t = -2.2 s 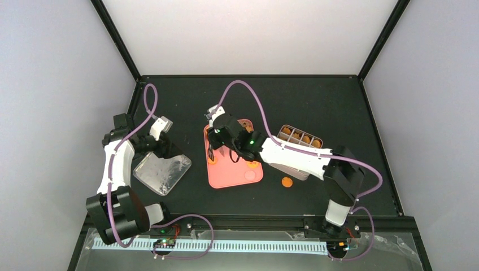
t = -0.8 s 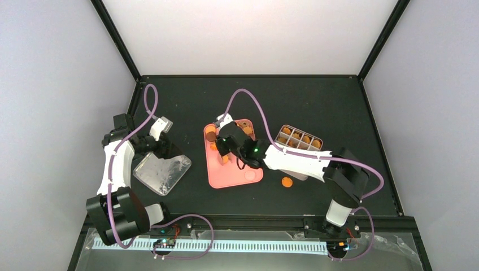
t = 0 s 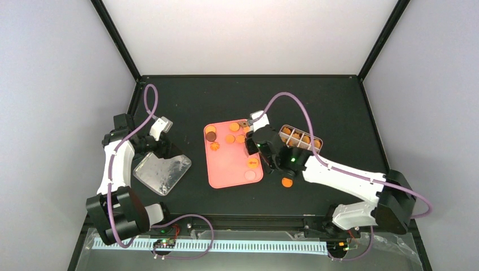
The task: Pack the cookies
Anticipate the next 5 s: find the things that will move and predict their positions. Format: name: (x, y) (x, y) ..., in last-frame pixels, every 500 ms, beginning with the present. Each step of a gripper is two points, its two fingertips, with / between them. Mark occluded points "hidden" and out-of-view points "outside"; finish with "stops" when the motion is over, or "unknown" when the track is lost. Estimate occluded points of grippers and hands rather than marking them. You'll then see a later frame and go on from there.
white-handled tongs: (254, 141) (266, 143) (276, 144) (280, 141) (281, 139) (280, 139) (278, 137) (269, 131) (252, 123) (245, 125) (243, 132)
round orange cookie: (251, 153) (260, 154) (269, 155) (275, 154) (277, 154) (275, 155) stops
robot's right gripper: (247, 128)/(254, 126) (263, 130)/(269, 128) (272, 132)/(279, 131) (273, 132)/(280, 131) (278, 128)/(284, 126) (274, 127)/(281, 126) (272, 126)/(281, 124) (274, 126)/(283, 124) (244, 110)/(253, 107) (231, 115)/(239, 111) (239, 120)/(243, 119)

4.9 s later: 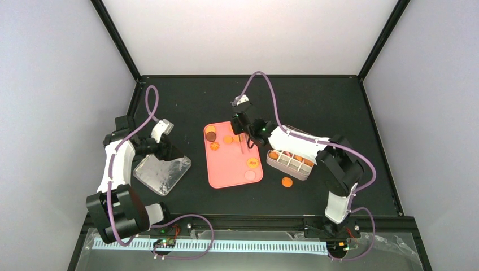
white-handled tongs: (239, 127) (240, 126) (235, 117) (230, 122) (225, 126) (224, 130) (221, 136) (221, 140) (223, 144) (221, 143) (224, 134)
robot's left gripper: (175, 140)/(185, 148) (176, 142)/(185, 149) (176, 142)/(185, 150) (190, 142)/(197, 155) (204, 143)/(207, 163) (212, 147)/(212, 158) (215, 154)/(215, 156) (214, 160)/(214, 161) (212, 163)/(212, 163) (211, 162)/(211, 162) (205, 140)/(209, 153)
robot's right gripper: (235, 117)/(241, 115) (242, 118)/(245, 117) (231, 103)/(234, 102) (225, 106)/(229, 103) (222, 116)/(226, 112) (221, 121)/(225, 116) (216, 128)/(219, 123) (214, 132)/(219, 122) (214, 135)/(216, 124) (213, 139)/(214, 130) (215, 128)/(218, 123)

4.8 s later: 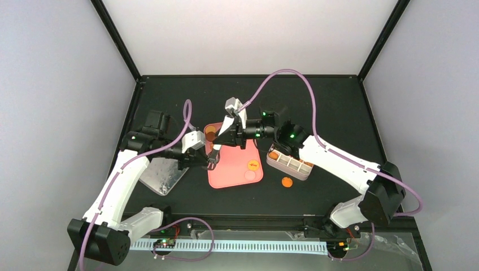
white-handled tongs: (221, 140) (227, 125) (226, 122) (226, 124) (231, 127) (244, 124) (277, 136) (288, 146) (288, 147) (275, 135) (247, 121)
round orange cookie: hidden (228, 139) (228, 139) (228, 139) (231, 139) (241, 136) (272, 150) (282, 159) stops
robot's left gripper: (211, 153)/(211, 159) (185, 127)/(197, 140) (167, 124)/(181, 135) (167, 124)/(181, 135) (168, 125)/(181, 136) (169, 128)/(182, 138) stops
robot's right gripper: (213, 135)/(214, 128) (219, 118)/(223, 113) (217, 114)/(222, 109) (218, 117)/(224, 113) (221, 120)/(226, 116) (228, 114)/(234, 110) (273, 126)/(280, 123) (284, 136)/(291, 134) (282, 136)/(292, 133) (275, 127)/(285, 124) (235, 102)/(244, 98)

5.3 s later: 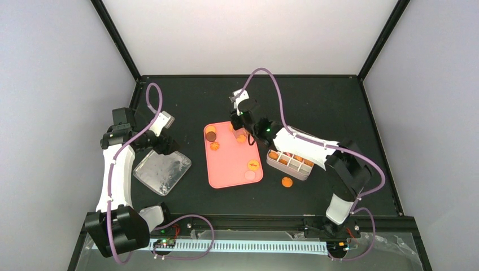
white-handled tongs: (238, 122) (237, 124) (255, 129) (278, 134) (291, 140) (295, 145) (297, 148) (300, 149) (299, 149) (298, 145) (296, 144)
round orange cookie: (241, 138) (241, 138) (256, 143) (274, 149) (285, 154) (290, 160) (292, 163) stops
robot's right gripper: (231, 109)/(239, 105) (231, 111)/(238, 108) (232, 114)/(238, 111) (262, 112)/(270, 109) (294, 135)/(301, 134) (293, 134)/(302, 133) (292, 135)/(302, 134) (298, 130)/(307, 129) (293, 134)/(303, 133) stops

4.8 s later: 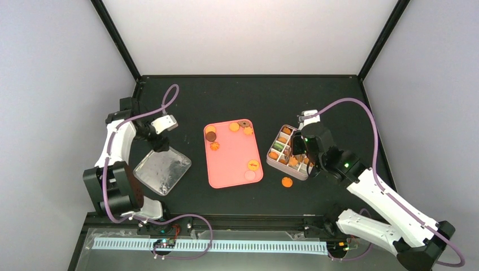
white-handled tongs: (297, 144) (295, 144) (293, 144) (275, 156) (252, 172) (249, 177) (249, 177) (249, 177) (248, 176) (248, 172) (239, 142)
robot's left gripper: (165, 132)/(173, 145) (169, 132)/(177, 145) (171, 131)/(178, 145) (169, 126)/(177, 139) (175, 123)/(183, 135) (179, 124)/(187, 135) (179, 127)/(188, 138) (179, 130)/(187, 140) (178, 133)/(187, 143) (179, 133)/(187, 142) (188, 123)/(196, 132)
robot's right gripper: (293, 130)/(301, 129) (293, 131)/(301, 130) (290, 131)/(301, 130) (284, 109)/(293, 107) (276, 102)/(284, 100) (255, 137)/(262, 132) (250, 168)/(256, 162) (249, 171)/(253, 166) (248, 172)/(252, 168) (248, 171)/(249, 170) (240, 136)/(240, 136)

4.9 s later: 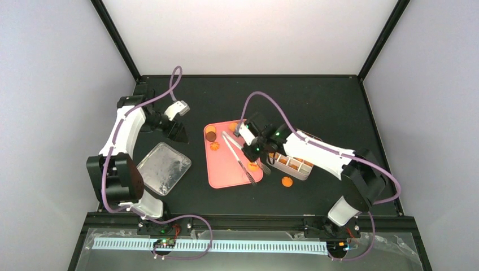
white-handled tongs: (243, 155) (223, 104) (216, 102) (217, 113) (206, 124) (196, 134) (197, 139) (198, 141) (205, 134) (216, 124) (215, 126)
robot's left gripper: (184, 126)/(192, 135) (205, 113)/(211, 120) (207, 120)/(209, 127) (207, 136)/(207, 141) (207, 141)/(207, 143) (207, 153)/(207, 153) (207, 158)/(207, 158) (208, 159)/(208, 160) (207, 150)/(207, 159) (179, 126)/(192, 142) (151, 137)/(166, 149)
robot's right gripper: (245, 150)/(245, 150) (227, 95)/(228, 95) (218, 101)/(218, 101) (221, 110)/(221, 110) (202, 120)/(202, 120) (206, 132)/(212, 119) (195, 131)/(200, 114) (194, 133)/(195, 124) (197, 125)/(198, 121) (216, 114)/(220, 111) (209, 116)/(215, 112)

